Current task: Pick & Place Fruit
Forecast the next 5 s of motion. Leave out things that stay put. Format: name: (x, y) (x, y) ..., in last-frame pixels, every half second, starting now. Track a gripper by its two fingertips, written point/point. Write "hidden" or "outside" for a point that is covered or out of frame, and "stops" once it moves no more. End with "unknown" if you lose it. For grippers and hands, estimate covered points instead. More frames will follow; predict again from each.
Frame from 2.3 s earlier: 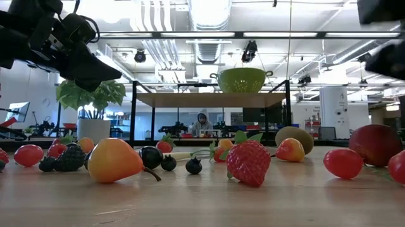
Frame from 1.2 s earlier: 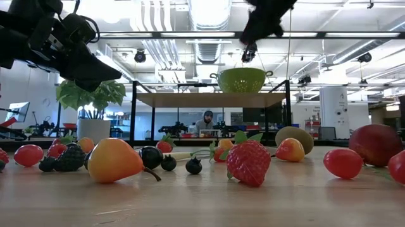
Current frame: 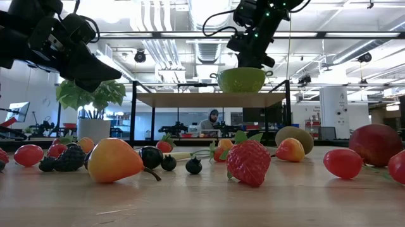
robot's right gripper: (239, 87)/(243, 88) (238, 82)/(245, 84) (252, 64)/(256, 67) (309, 52)/(310, 57) outside outside outside outside outside outside outside

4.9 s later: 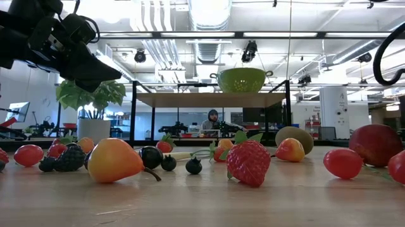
robot's right gripper: outside outside (400, 168)/(404, 169) (296, 112)/(300, 115) (250, 41)/(254, 46) (235, 69)/(240, 72) (240, 81)/(246, 83) (240, 77)/(249, 80) (257, 65)/(264, 69) (282, 40)/(286, 45) (304, 20)/(307, 28)

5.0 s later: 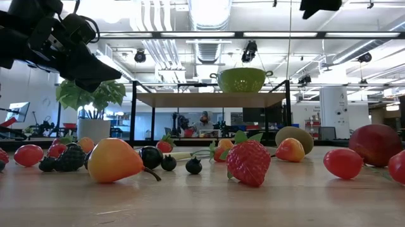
small strawberry with green leaves: hidden hidden hidden hidden hidden hidden hidden hidden hidden (370, 93) (316, 58)
robot's right gripper: (304, 20)/(307, 28) (338, 25)/(339, 35) outside outside outside outside outside outside outside (360, 106)/(360, 106) (296, 56)/(296, 56)

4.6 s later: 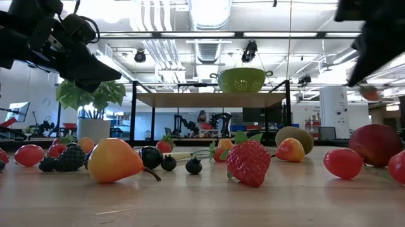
small strawberry with green leaves: (370, 93) (302, 49) (271, 32) (259, 49) hidden hidden hidden hidden hidden hidden hidden
robot's right gripper: (344, 95)/(344, 95) (289, 47)/(289, 47) (260, 27)/(260, 28) (251, 52)/(251, 52) (248, 76)/(248, 76) (248, 80)/(248, 80) (251, 81)/(251, 81) (249, 80)/(253, 81) (244, 72)/(251, 73) (235, 35)/(239, 38) (276, 40)/(276, 42)

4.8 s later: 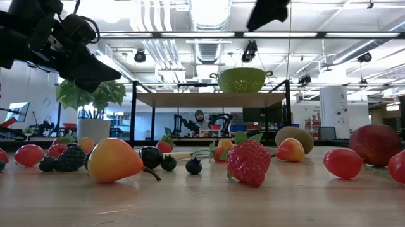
robot's right gripper: (252, 37)/(254, 40) (319, 25)/(318, 29) outside outside outside outside outside outside outside outside outside

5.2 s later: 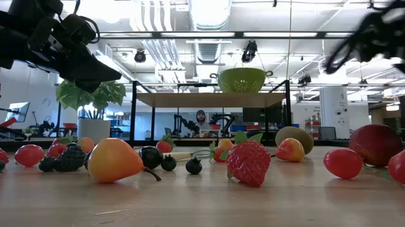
orange-red cherry: hidden (318, 64) (254, 43) (251, 54) (249, 57) (250, 62) (252, 66) hidden hidden hidden hidden
robot's right gripper: outside (309, 81)/(310, 80) (248, 52)/(250, 55) (248, 64)/(251, 66) (243, 62)/(247, 65) (245, 72)/(249, 75) (249, 77)/(253, 79) (251, 79)/(255, 81) (252, 80)/(258, 82) (245, 57)/(251, 62) (242, 25)/(243, 32)

